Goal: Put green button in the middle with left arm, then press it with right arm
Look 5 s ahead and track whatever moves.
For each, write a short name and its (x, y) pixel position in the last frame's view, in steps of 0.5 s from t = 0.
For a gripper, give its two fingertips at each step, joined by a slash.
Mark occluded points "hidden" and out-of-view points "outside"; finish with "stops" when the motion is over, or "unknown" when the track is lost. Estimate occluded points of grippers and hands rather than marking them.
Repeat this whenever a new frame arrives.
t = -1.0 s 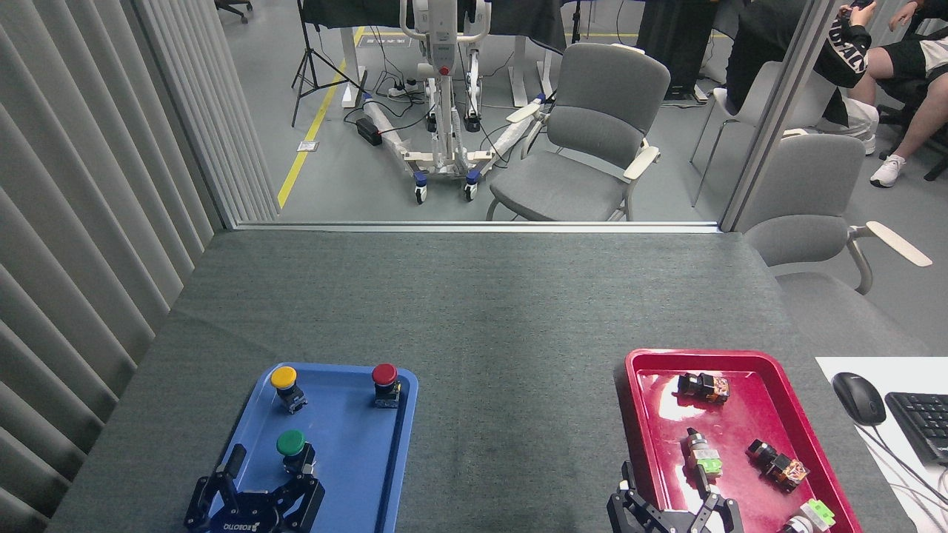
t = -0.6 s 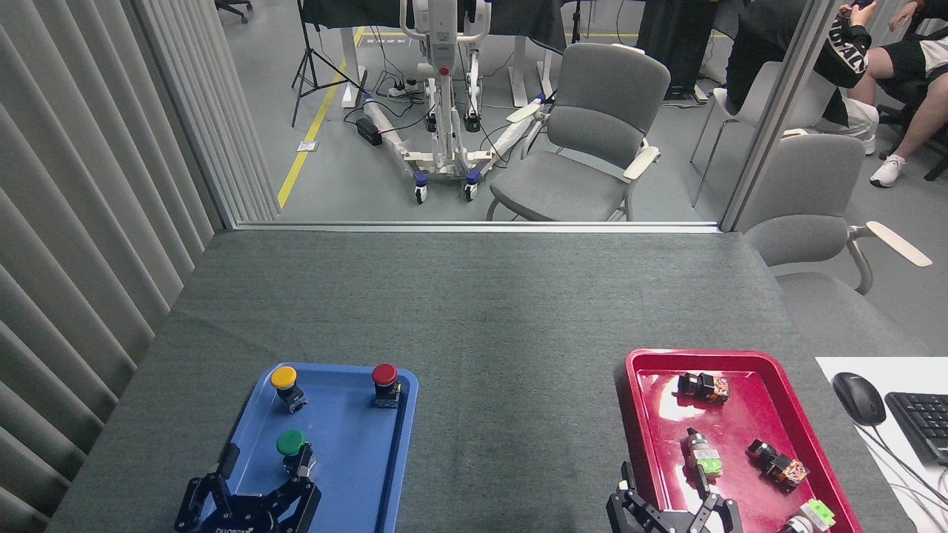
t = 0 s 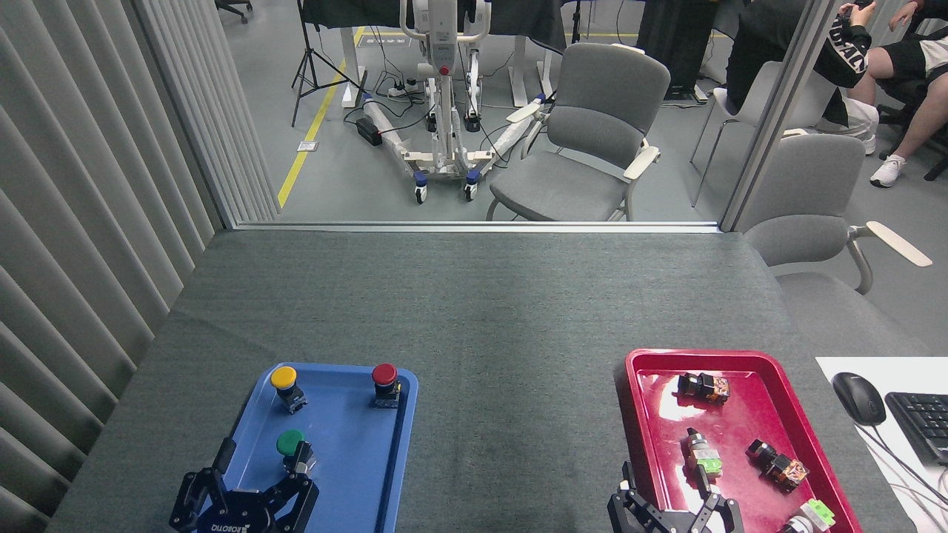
green push button: (293, 452) (293, 452) (293, 452) (293, 452) (293, 452) (293, 452) (293, 452) (291, 451) (279, 450) (385, 413) (497, 423)
robot's left gripper: (231, 434)/(299, 437) (231, 440)/(298, 442) (233, 438)/(300, 441) (238, 447)/(302, 450) (242, 452)/(304, 455) (246, 448)/(305, 455) (261, 440)/(317, 449) (263, 438)/(317, 445) (288, 441)/(288, 441) (389, 405)/(389, 405) (505, 413)/(505, 413)

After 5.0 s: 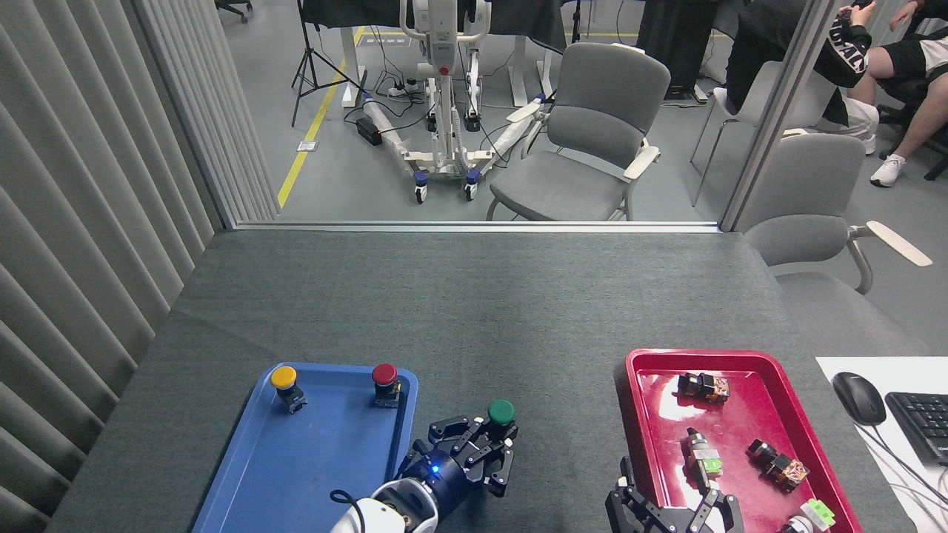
green push button: (501, 423) (518, 435) (521, 447) stops
robot's left gripper: (507, 415)/(507, 415) (527, 427)/(527, 427) (505, 422)/(551, 456) (488, 413)/(537, 445) (352, 390)/(412, 402) (263, 423)/(326, 423) (255, 428)/(318, 428) (247, 434)/(310, 433) (247, 436)/(310, 434) (241, 438)/(303, 435) (235, 439)/(298, 436)
robot's right gripper: (692, 460)/(626, 459) (691, 459)/(625, 458) (687, 460)/(622, 460) (684, 456)/(625, 456) (626, 440)/(626, 440) (579, 411)/(579, 411) (539, 411)/(539, 411) (528, 429)/(528, 429) (530, 435)/(528, 435) (593, 399)/(533, 404) (672, 430)/(610, 431)

